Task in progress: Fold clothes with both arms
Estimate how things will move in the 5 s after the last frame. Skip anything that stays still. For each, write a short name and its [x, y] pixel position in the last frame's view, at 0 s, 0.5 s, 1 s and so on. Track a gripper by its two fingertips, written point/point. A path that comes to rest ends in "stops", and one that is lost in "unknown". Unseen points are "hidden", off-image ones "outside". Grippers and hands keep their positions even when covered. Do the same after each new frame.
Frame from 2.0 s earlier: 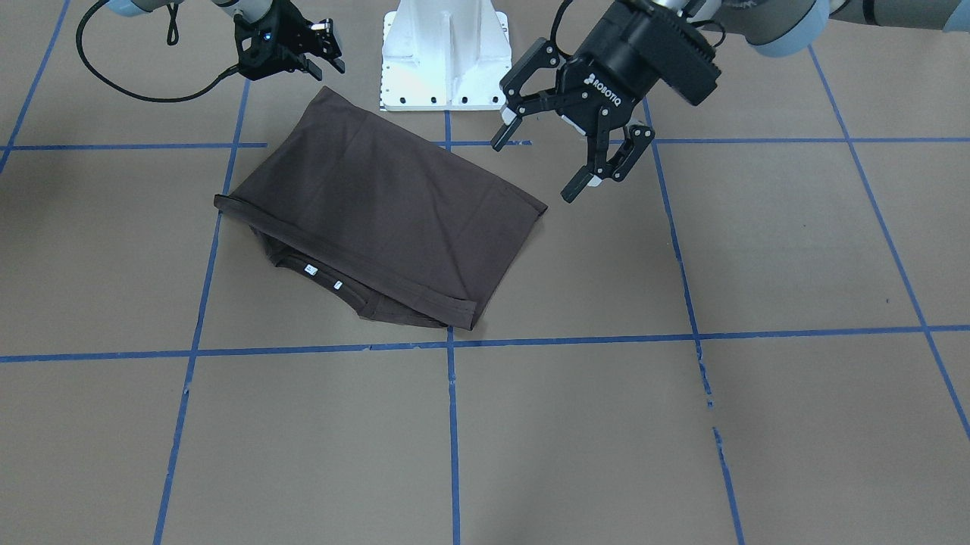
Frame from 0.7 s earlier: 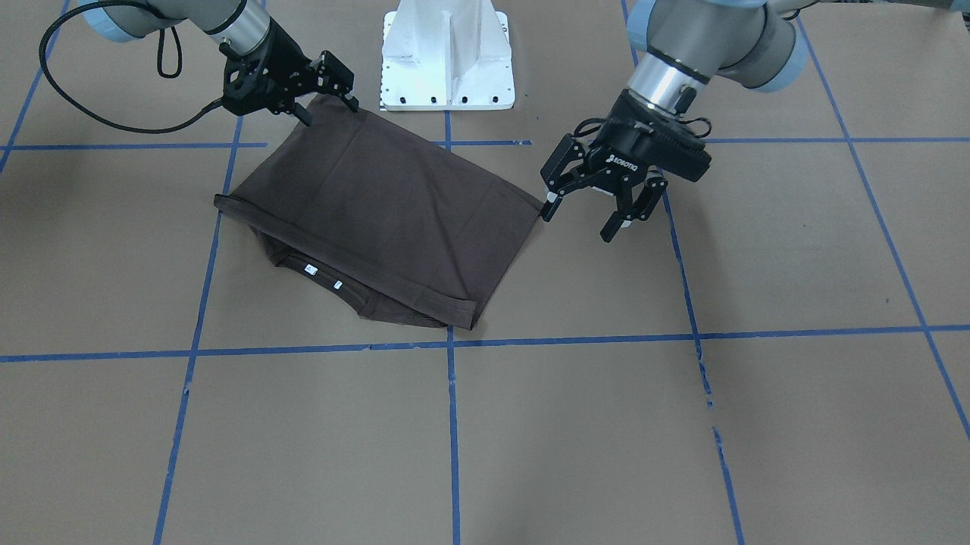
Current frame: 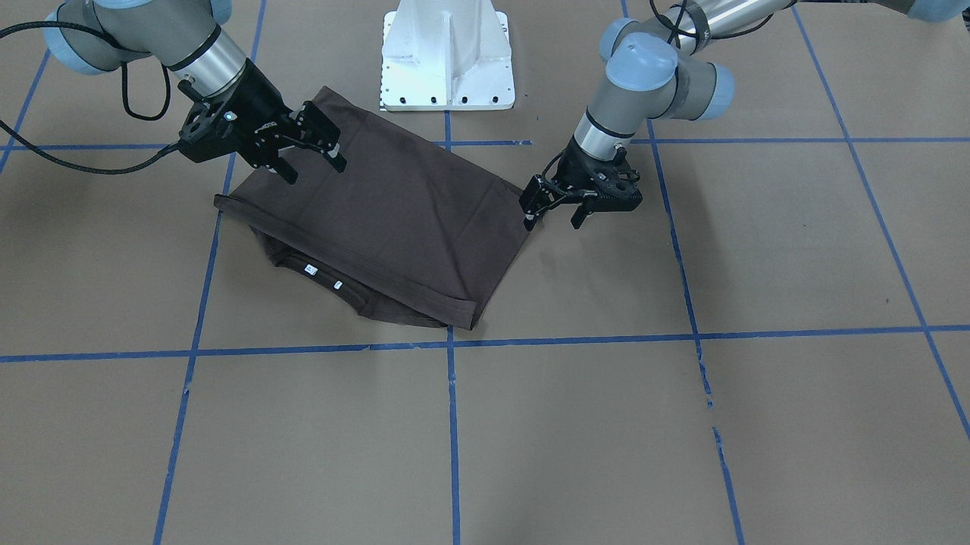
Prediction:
dark brown T-shirt: [383, 215] [383, 215] [383, 215] [383, 215] [392, 226] [416, 257] [441, 289] [452, 306] [453, 311] [454, 317] [455, 319]
robot's left gripper: [571, 228]/[528, 229] [564, 221]/[522, 228] [546, 214]/[511, 221] [525, 213]/[523, 214] [533, 211]/[532, 211] [562, 266]/[561, 266] [569, 370]/[569, 370] [538, 427]/[537, 427] [556, 437]/[522, 445] [582, 408]/[526, 416] [608, 349]/[550, 354]
robot's right gripper: [343, 170]/[298, 181] [336, 183]/[291, 193] [335, 184]/[290, 194] [333, 186]/[288, 196] [326, 188]/[281, 197] [318, 191]/[273, 199] [306, 197]/[261, 204] [303, 203]/[259, 209] [304, 206]/[260, 211] [324, 214]/[276, 215] [383, 205]/[330, 205]

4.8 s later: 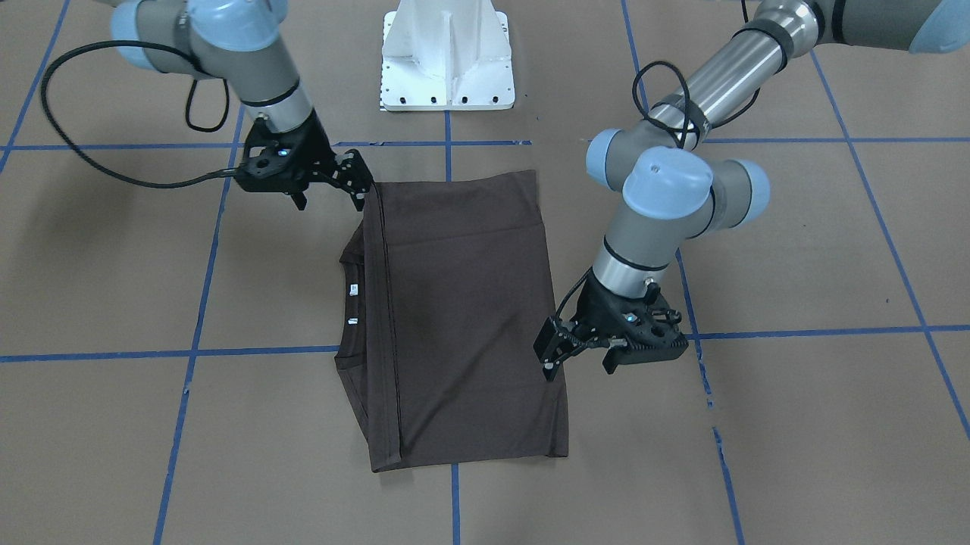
robot's left gripper: [602, 374]/[547, 380] [609, 328]/[550, 332] [609, 321]/[549, 325] [604, 319]/[545, 323] [600, 318]/[541, 320] [593, 315]/[534, 317] stops
robot's right gripper: [359, 209]/[306, 209] [395, 200]/[344, 202] [384, 191]/[335, 191] [379, 191]/[330, 190] [369, 191]/[319, 189] [347, 195]/[297, 189] [347, 202]/[295, 197] [373, 228]/[320, 226] [378, 243]/[326, 242] [368, 245]/[316, 243] [336, 258]/[283, 253]

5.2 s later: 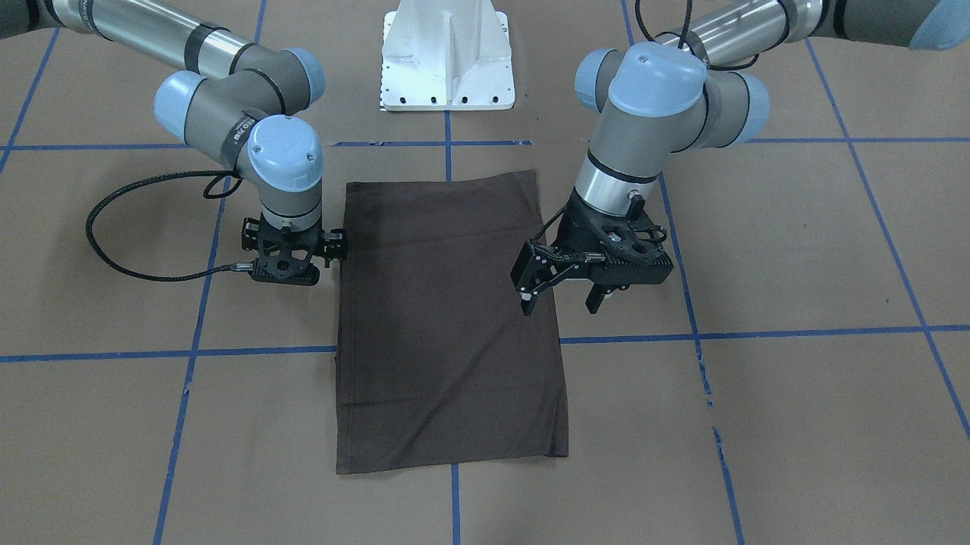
robot's left gripper: [587, 311]/[527, 312] [579, 301]/[521, 302] [569, 241]/[524, 252] [543, 182]/[508, 200] [538, 174]/[508, 193] [543, 178]/[518, 195] [533, 181]/[519, 191] [523, 181]/[522, 182] [518, 174]/[517, 174] stops
robot's right gripper: [327, 262]/[272, 257] [351, 246]/[294, 245] [374, 213]/[317, 218] [382, 196]/[325, 201] [383, 194]/[326, 199] [381, 193]/[324, 198] [377, 193]/[320, 198] [370, 192]/[313, 196] [377, 185]/[323, 183] [406, 169]/[360, 157] [408, 186]/[366, 167]

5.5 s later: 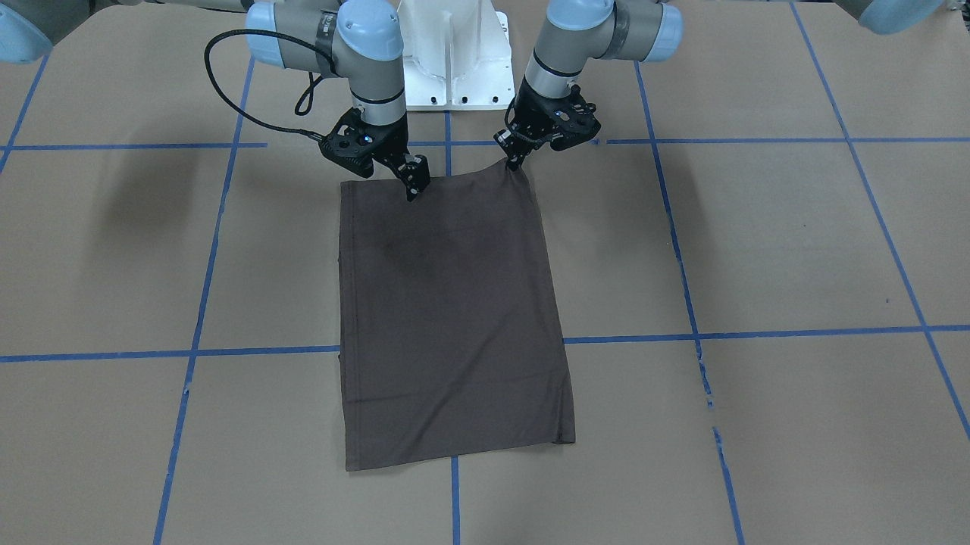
dark brown T-shirt: [452, 316] [452, 316] [452, 316] [452, 316] [451, 315] [451, 314] [450, 313] [448, 313] [445, 310] [444, 298] [442, 284]
robot's left gripper: [512, 169]/[511, 170] [511, 169]/[510, 169] [510, 168]/[509, 169] [510, 168]/[509, 169] [510, 168]/[509, 169] [509, 168]/[509, 169] [509, 168]/[509, 169] [509, 168]/[509, 169] [508, 168]/[507, 168] [507, 166]/[506, 167] [505, 137]/[504, 138]
robot's right gripper: [411, 198]/[371, 177] [405, 203]/[366, 181] [399, 201]/[361, 180] [400, 199]/[362, 178] [401, 198]/[363, 177] [399, 197]/[368, 179] [397, 198]/[367, 181] [393, 198]/[375, 188] [387, 195]/[384, 193] [390, 189]/[388, 188] [396, 153]/[394, 152]

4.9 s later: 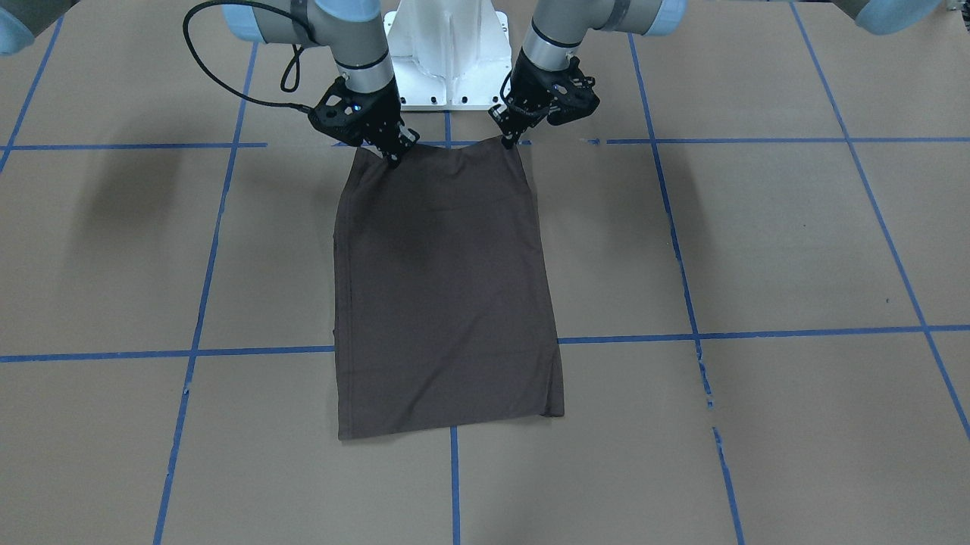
dark brown T-shirt: [443, 288] [441, 269] [439, 250] [439, 270] [440, 288] [440, 298] stops
robot's left gripper: [507, 147]/[506, 147] [499, 95]/[498, 95] [503, 115]/[502, 115] [517, 188]/[516, 189] [519, 221]/[518, 221] [530, 296]/[527, 298] [580, 354]/[539, 371] [608, 345]/[561, 360] [766, 342]/[710, 346] [967, 330]/[892, 319] outside
robot's right gripper: [395, 165]/[393, 164] [397, 114]/[395, 113] [386, 149]/[384, 148] [380, 208]/[377, 207] [395, 262]/[392, 260] [388, 320]/[385, 318] [388, 370]/[348, 352] [329, 403]/[272, 385] [141, 421]/[69, 418] outside outside

